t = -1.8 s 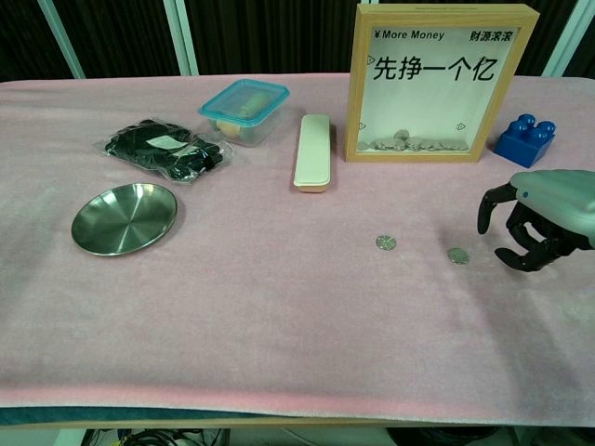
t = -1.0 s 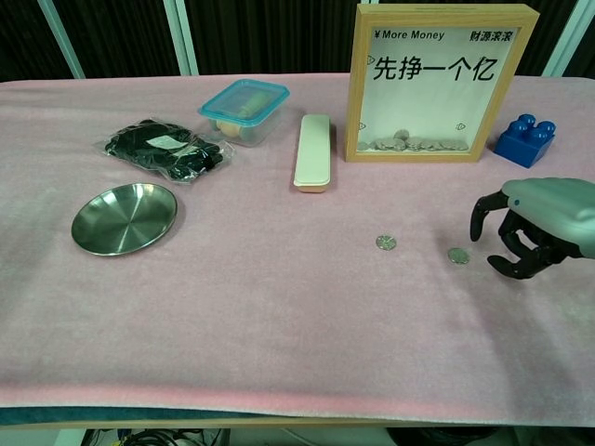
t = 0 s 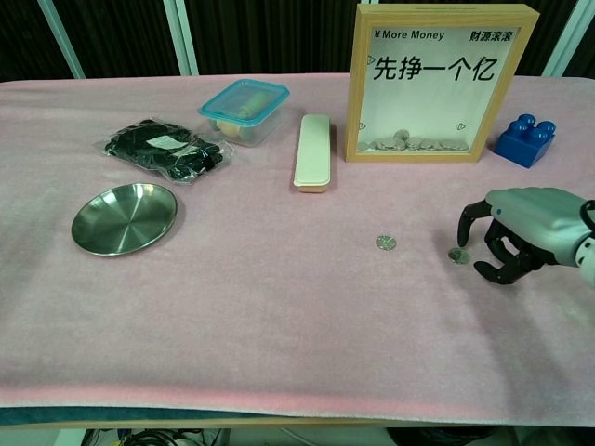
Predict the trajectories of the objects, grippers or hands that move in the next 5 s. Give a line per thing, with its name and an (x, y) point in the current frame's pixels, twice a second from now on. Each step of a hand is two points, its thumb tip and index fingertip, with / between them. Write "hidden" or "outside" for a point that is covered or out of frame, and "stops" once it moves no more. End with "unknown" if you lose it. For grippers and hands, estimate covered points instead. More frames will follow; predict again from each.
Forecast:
five-fingered robot hand: (476, 265)/(462, 244) (476, 267)/(462, 246) (476, 269)/(462, 249) (471, 270)/(457, 251) (469, 270)/(455, 250) (468, 271)/(454, 251) (464, 269)/(458, 256) (463, 263)/(461, 256) stops

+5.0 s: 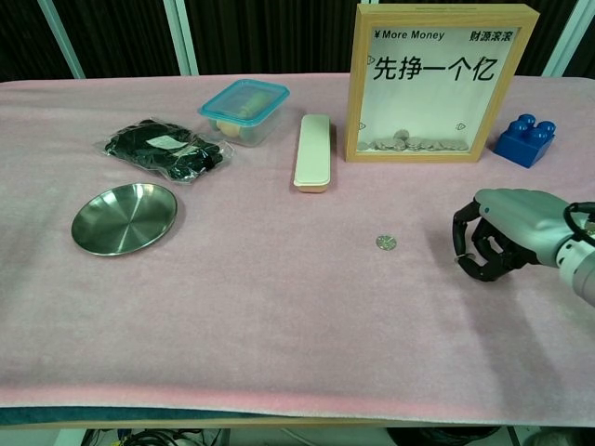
silver coin: (465, 257) (464, 236) (469, 193) (469, 56) hidden hidden (443, 0) (451, 1) (454, 3) (441, 60) (418, 144)
five-fingered robot hand: (462, 260)/(460, 254) (460, 238)/(459, 231) (465, 195)/(465, 188) (467, 54)/(465, 46) outside outside outside outside outside (452, 2)/(450, 0) outside

